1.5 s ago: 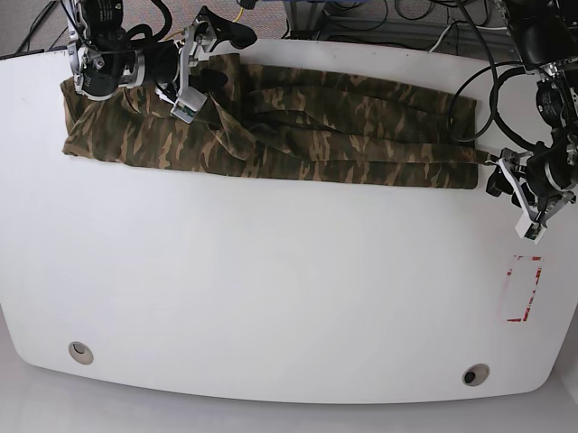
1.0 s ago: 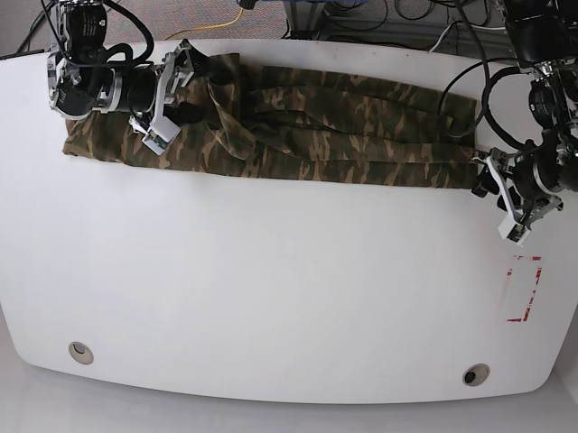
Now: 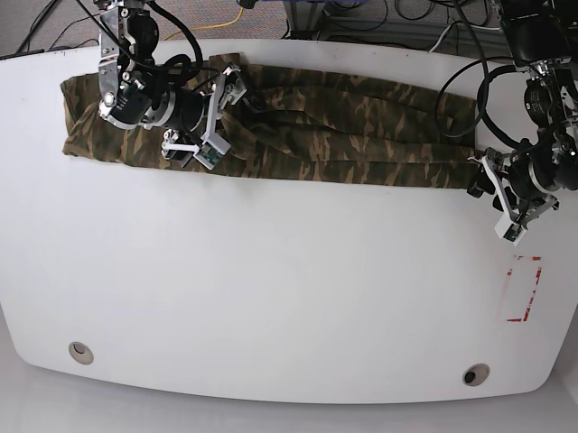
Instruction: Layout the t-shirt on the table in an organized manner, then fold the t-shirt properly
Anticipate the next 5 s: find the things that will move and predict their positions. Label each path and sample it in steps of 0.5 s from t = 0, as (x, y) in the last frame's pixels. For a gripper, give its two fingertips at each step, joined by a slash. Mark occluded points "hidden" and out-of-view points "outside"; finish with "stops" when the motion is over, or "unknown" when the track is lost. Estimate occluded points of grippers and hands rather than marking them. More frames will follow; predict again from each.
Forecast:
robot's left gripper: (490, 209)/(469, 198) (490, 209)/(469, 198) (490, 210)/(469, 199) (491, 211)/(469, 199) (489, 211)/(468, 200) (459, 218)/(437, 206) (458, 217)/(437, 205) (458, 214)/(437, 202) (459, 214)/(437, 203) (462, 214)/(440, 202) (460, 222)/(443, 212)
robot's right gripper: (262, 115)/(231, 148) (251, 141)/(246, 147) (253, 173)/(248, 179) (279, 145)/(242, 183) (258, 156)/(224, 190) (216, 164)/(213, 166) (239, 140)/(237, 141) (225, 152)/(222, 154) (239, 158)/(236, 160) (275, 136)/(273, 138) (235, 167)/(232, 170)

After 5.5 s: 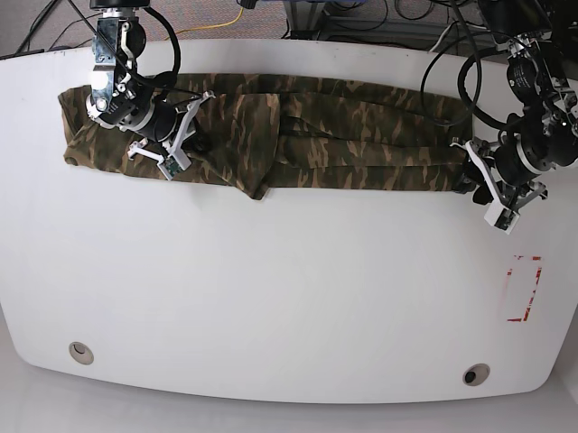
robot's left gripper: (472, 203)/(454, 194) (504, 204)/(465, 192) (516, 159)/(490, 165) (490, 159)/(464, 162) (458, 160)/(440, 160) (450, 161)/(443, 160) (425, 189)/(417, 184) (394, 186)/(382, 178) (486, 205)/(459, 193) (492, 163)/(469, 166) (470, 161)/(447, 163)

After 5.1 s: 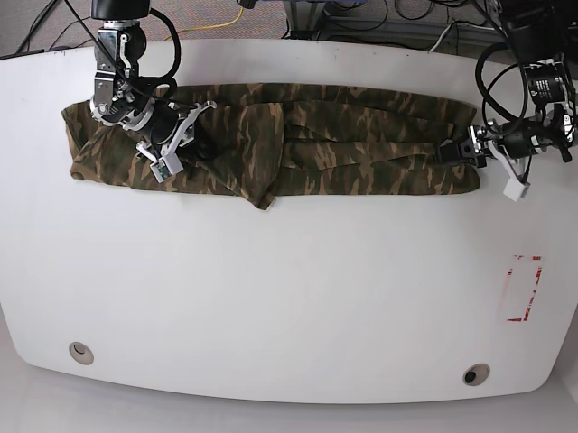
robot's left gripper: (465, 162)/(443, 166) (469, 158)/(447, 164) (502, 178)/(477, 181) (493, 172)/(467, 178) (497, 162)/(470, 171) (499, 162)/(470, 169) (480, 160)/(449, 164) (479, 161)/(451, 165) (448, 159)/(428, 160) (435, 159)/(417, 160) (428, 153)/(421, 153)

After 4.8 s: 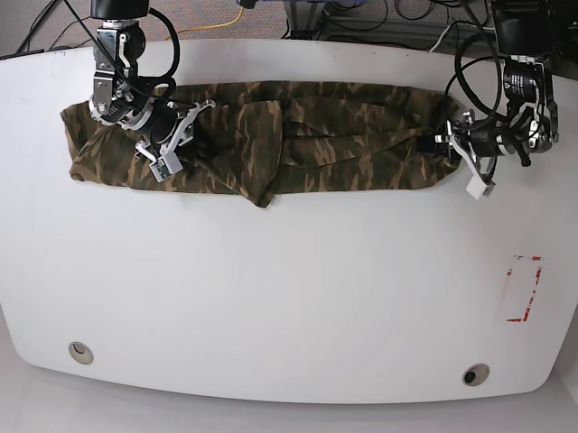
camouflage t-shirt: (265, 140) (263, 141) (260, 142) (243, 141) (223, 141) (211, 142) (205, 142) (202, 142) (200, 140) (200, 140) (179, 141)
robot's left gripper: (428, 153)/(422, 153) (425, 157)/(418, 155) (414, 170)/(408, 167) (375, 170)/(370, 168) (331, 186)/(327, 186) (296, 178)/(292, 178) (280, 183)/(276, 183) (258, 186)/(247, 183) (242, 200)/(231, 197) (308, 230)/(296, 228) (339, 225)/(325, 221)
robot's right gripper: (210, 155)/(208, 156) (210, 155)/(208, 156) (210, 155)/(208, 156) (211, 155)/(208, 156) (211, 154)/(208, 156) (211, 154)/(208, 156) (211, 154)/(208, 156) (211, 155)/(208, 156) (211, 155)/(208, 156) (207, 156)/(205, 157) (170, 182)/(167, 184)

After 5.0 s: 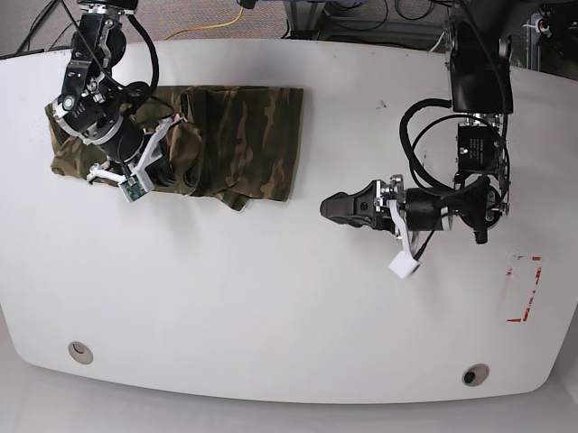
camouflage t-shirt: (179, 141) (179, 141) (179, 141) (179, 141) (178, 140) (177, 138) (177, 138) (177, 138) (175, 136) (175, 135) (196, 142)
robot's left gripper: (339, 225)/(325, 221) (284, 203)/(266, 193) (246, 182)/(227, 166) (275, 184)/(255, 168) (265, 159)/(252, 142) (261, 148)/(254, 138) (257, 160)/(249, 143) (253, 152)/(250, 146) (259, 137)/(257, 132) (261, 135)/(258, 131) (301, 154)/(298, 150)
robot's right gripper: (170, 182)/(167, 184) (155, 189)/(152, 191) (149, 204)/(145, 205) (110, 208)/(107, 209) (100, 208)/(96, 209) (94, 207)/(91, 208) (101, 205)/(97, 206) (101, 205)/(97, 206) (101, 205)/(97, 206) (102, 205)/(98, 206) (104, 199)/(97, 201)

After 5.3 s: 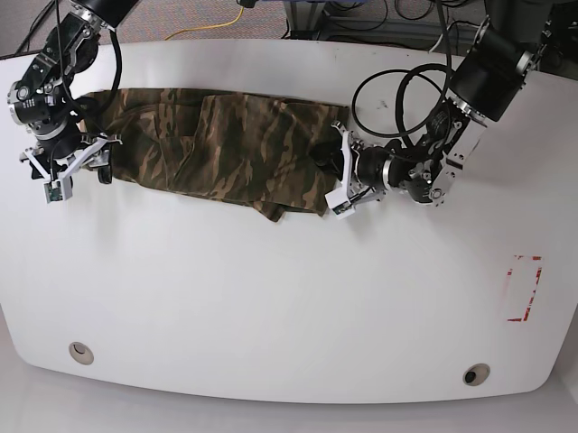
camouflage t-shirt: (215, 149) (230, 152) (237, 152) (240, 153) (242, 153) (242, 153) (243, 153) (243, 152) (244, 154) (255, 158) (266, 160)
robot's left gripper: (322, 164)/(319, 160) (335, 167)/(332, 163) (343, 164)/(340, 160) (349, 165)/(346, 161) (349, 165)/(346, 161) (349, 165)/(346, 161) (349, 165)/(346, 161) (347, 165)/(344, 161) (343, 166)/(339, 162) (342, 166)/(339, 162) (333, 166)/(330, 162)
robot's right gripper: (106, 184)/(73, 188) (118, 179)/(80, 180) (98, 177)/(73, 171) (97, 162)/(78, 152) (115, 157)/(96, 148) (134, 159)/(116, 151) (151, 161)/(135, 154) (149, 150)/(147, 150) (153, 155)/(151, 155) (185, 163)/(183, 164) (238, 177)/(236, 178)

